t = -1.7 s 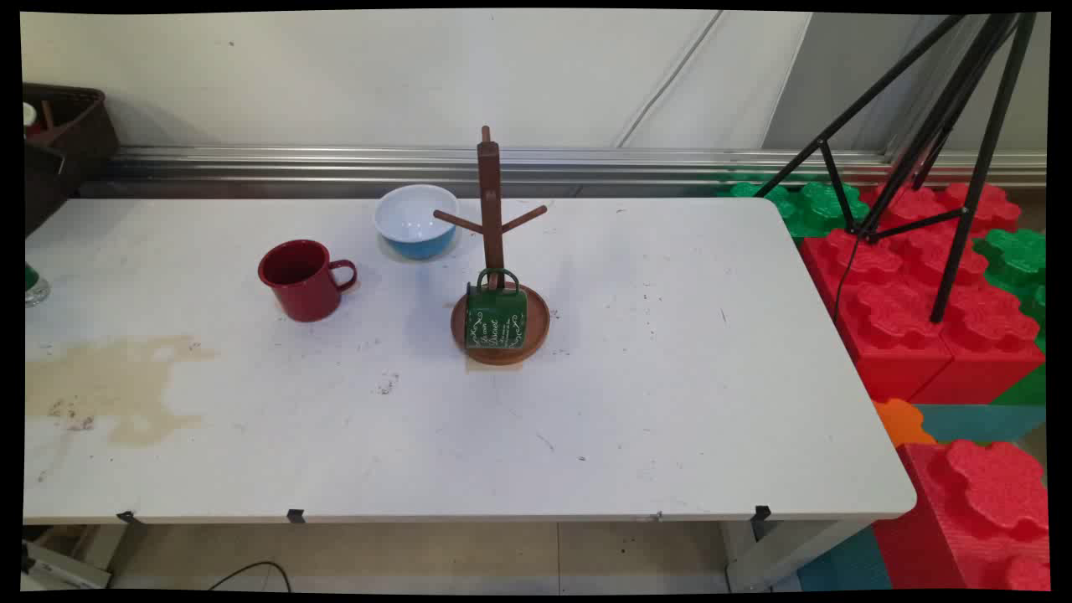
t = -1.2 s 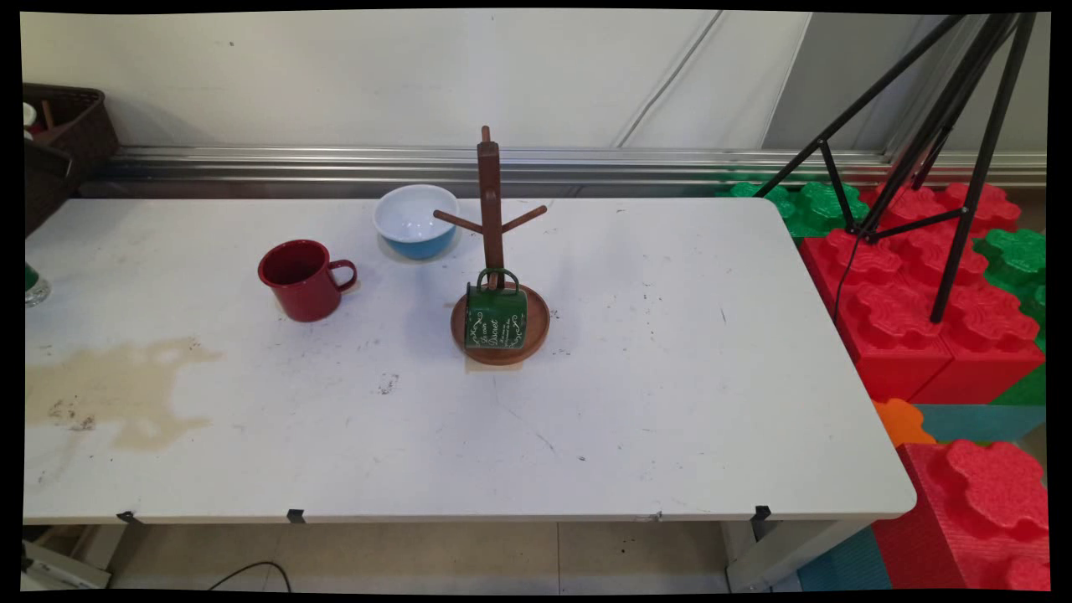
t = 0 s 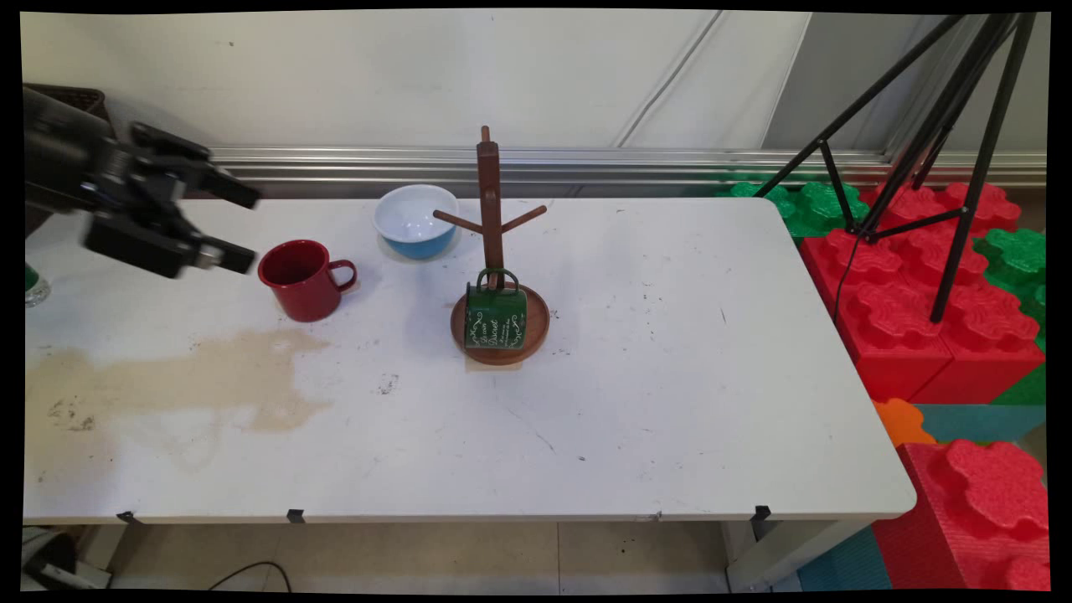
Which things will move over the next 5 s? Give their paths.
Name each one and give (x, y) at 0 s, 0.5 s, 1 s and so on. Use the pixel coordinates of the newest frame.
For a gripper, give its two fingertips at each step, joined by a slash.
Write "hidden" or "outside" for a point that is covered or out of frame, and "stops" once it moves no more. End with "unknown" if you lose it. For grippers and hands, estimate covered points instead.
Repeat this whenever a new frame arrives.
robot gripper: (253, 261)/(258, 199) (321, 295)/(317, 238) (390, 329)/(376, 276) (428, 349)/(408, 301) (455, 350)/(430, 307) (475, 350)/(449, 310) (489, 348)/(464, 312) (502, 352)/(475, 313) (510, 352)/(485, 316) (514, 346)/(496, 319) (504, 342)/(497, 329)

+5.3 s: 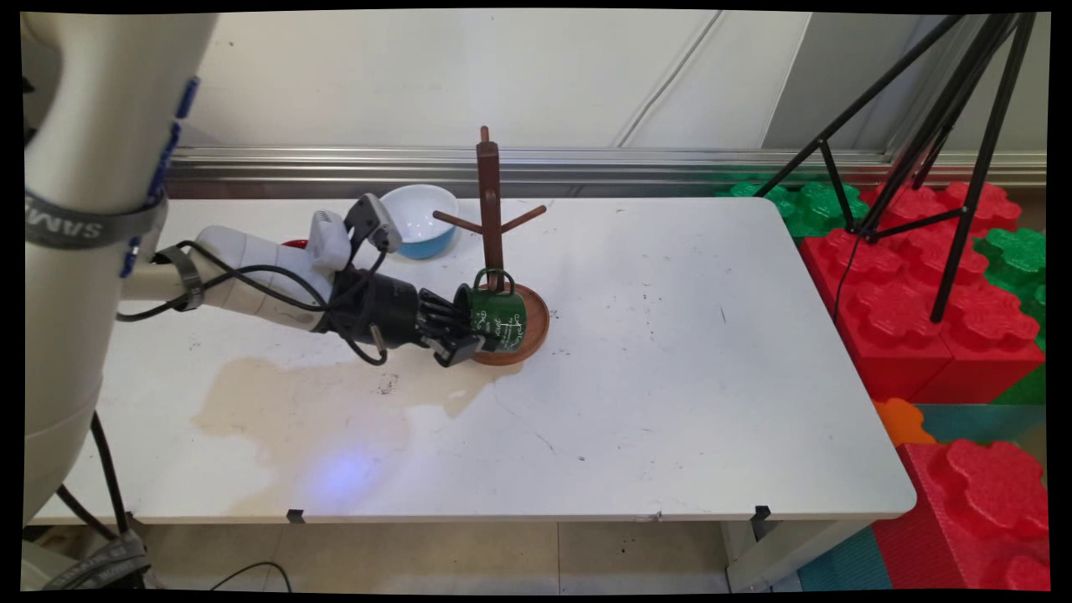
green patterned mug: (492, 317) (486, 310) (479, 315) (464, 320) (432, 325) (362, 319) (291, 327) (225, 336) (237, 344) (257, 349) (275, 350)
robot gripper: (498, 343)/(492, 332) (490, 336)/(485, 325) (481, 343)/(476, 332) (463, 351)/(459, 339) (427, 358)/(423, 345) (350, 352)/(348, 339) (276, 357)/(274, 344) (209, 362)/(205, 349) (224, 370)/(220, 357) (246, 377)/(243, 364) (270, 379)/(266, 367)

